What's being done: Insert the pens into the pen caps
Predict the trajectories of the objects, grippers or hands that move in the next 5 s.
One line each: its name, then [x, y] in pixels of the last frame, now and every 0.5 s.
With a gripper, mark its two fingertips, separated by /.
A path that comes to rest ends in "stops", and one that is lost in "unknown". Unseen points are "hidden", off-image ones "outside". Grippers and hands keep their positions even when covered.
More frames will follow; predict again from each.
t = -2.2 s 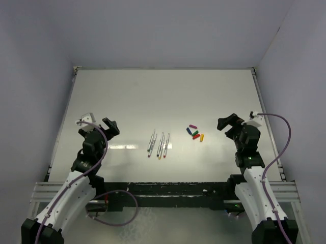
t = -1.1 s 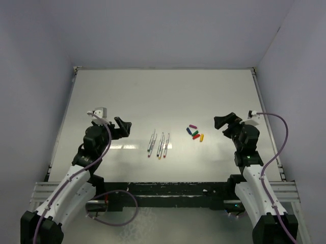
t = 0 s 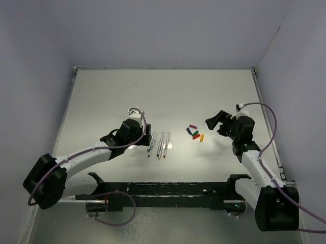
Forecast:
robot's left gripper: [136, 135]/[151, 137] [135, 133]/[151, 135] [137, 132]/[152, 135] [141, 132]/[150, 133] [141, 134]/[150, 135] [141, 138]/[150, 140] [144, 139]/[152, 141] [144, 139]/[150, 140] [144, 140]/[147, 140] [144, 139]/[146, 140] [144, 143]/[147, 143]
robot's right gripper: [207, 120]/[219, 125] [199, 121]/[209, 126] [204, 119]/[210, 121] [211, 121]/[211, 121] [210, 123]/[210, 123] [216, 120]/[217, 120] stops

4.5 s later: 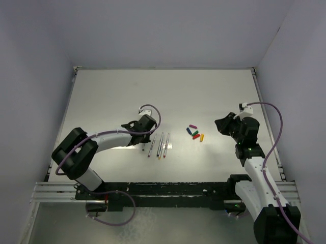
green pen cap: [195, 133] [195, 133] [195, 133] [195, 133] [195, 133] [195, 133] [195, 133] [193, 134] [188, 136] [185, 137] [185, 138]
robot's right gripper: [216, 120]/[218, 120] [216, 120]/[218, 120] [215, 122]/[215, 122] [198, 128]/[203, 128] [195, 131]/[200, 131] [194, 129]/[198, 130] [194, 130]/[199, 131] [192, 131]/[197, 132] [184, 132]/[189, 132] [179, 131]/[183, 131] [180, 133]/[185, 133]

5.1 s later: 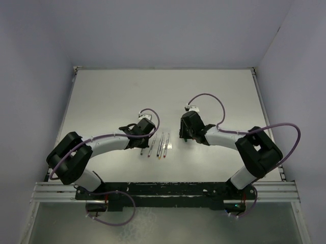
white pen with green end: [144, 144] [144, 144] [144, 144] [144, 144] [143, 145] [143, 142] [148, 134] [159, 133] [166, 134] stops
green pen cap: [185, 139] [186, 139] hidden hidden hidden hidden [175, 123] [176, 119] [176, 115] [174, 114] [173, 115]
robot's left gripper: [144, 145]/[144, 145] [144, 145]/[144, 145] [144, 145]/[144, 145] [144, 145]/[144, 145] [144, 145]/[144, 145] [141, 145]/[141, 145] [147, 136]/[147, 136] [161, 133]/[161, 133] [167, 136]/[167, 136] stops
robot's right gripper: [181, 134]/[185, 134] [185, 136]/[189, 135] [184, 137]/[187, 137] [182, 138]/[186, 138] [184, 138]/[184, 138] [179, 135]/[179, 135] [174, 123]/[174, 123] [176, 116]/[176, 116] [177, 111]/[177, 111] [175, 111]/[175, 111] [173, 112]/[173, 112]

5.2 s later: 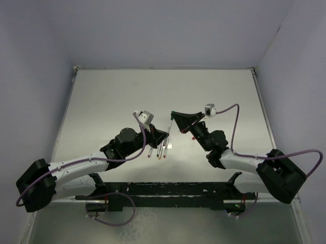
white pen with green end: [168, 132] [166, 131] [163, 129] [161, 127] [158, 125] [156, 124] [137, 124] [139, 122] stops
green pen cap: [172, 115] [168, 117] [164, 117] [161, 115] [159, 113] [155, 112] hidden hidden hidden [142, 110] hidden
robot's left gripper: [168, 133]/[168, 133] [166, 131]/[166, 131] [163, 129]/[163, 129] [161, 126]/[161, 126] [159, 126]/[159, 126] [156, 124]/[156, 124] [139, 125]/[139, 125] [139, 121]/[139, 121] [140, 119]/[141, 119] [139, 119]/[142, 119] [140, 120]/[143, 121]
robot's right gripper: [173, 112]/[173, 112] [168, 114]/[168, 114] [163, 116]/[163, 116] [161, 114]/[161, 114] [159, 114]/[159, 114] [158, 118]/[162, 115] [176, 107]/[185, 104] [195, 110]/[203, 111] [193, 109]/[204, 110] [192, 110]/[208, 112] [199, 112]/[211, 114]

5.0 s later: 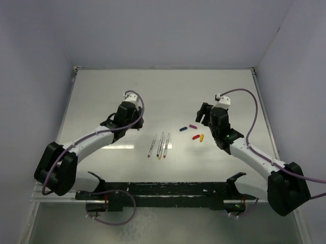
robot's left gripper: [140, 121]/[144, 121] [146, 143]/[150, 143] [148, 146]/[152, 147] [150, 145]/[154, 146] [150, 146]/[153, 147] [151, 148]/[151, 148] [148, 150]/[148, 150] [150, 144]/[150, 144] stops
robot's right gripper: [199, 112]/[211, 114] [206, 114]/[206, 114] [202, 113]/[207, 114] [201, 114]/[206, 115] [201, 113]/[206, 114] [202, 116]/[204, 116] [199, 121]/[202, 121] [193, 121]/[201, 120] [192, 124]/[199, 123] [191, 124]/[198, 123] [190, 126]/[196, 124]

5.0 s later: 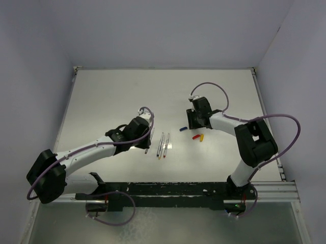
white pen with purple end: [150, 141] [149, 140] [149, 140] [153, 139] [162, 134] [170, 127] [172, 127] [173, 126] stops
purple pen cap: hidden [194, 127] [193, 126] [191, 115] [185, 110] [181, 108] [179, 105] [178, 107] [177, 107] [176, 108] [175, 109]
robot's left gripper: [150, 143]/[150, 143] [149, 143]/[149, 143] [149, 143]/[149, 143] [152, 141]/[152, 141] [162, 136]/[162, 136] [171, 130]/[171, 130] [172, 130]/[172, 130] [172, 130]/[172, 130] [172, 130]/[172, 130] [172, 129]/[172, 129] [172, 126]/[172, 126]
robot's right gripper: [190, 126]/[197, 124] [192, 125]/[193, 125] [192, 124]/[192, 124] [192, 114]/[192, 114] [185, 109]/[185, 109] [181, 106]/[181, 106] [179, 104]/[179, 104] [178, 105]/[178, 105] [177, 105]/[177, 105] [177, 106]/[177, 106] [174, 108]/[174, 108]

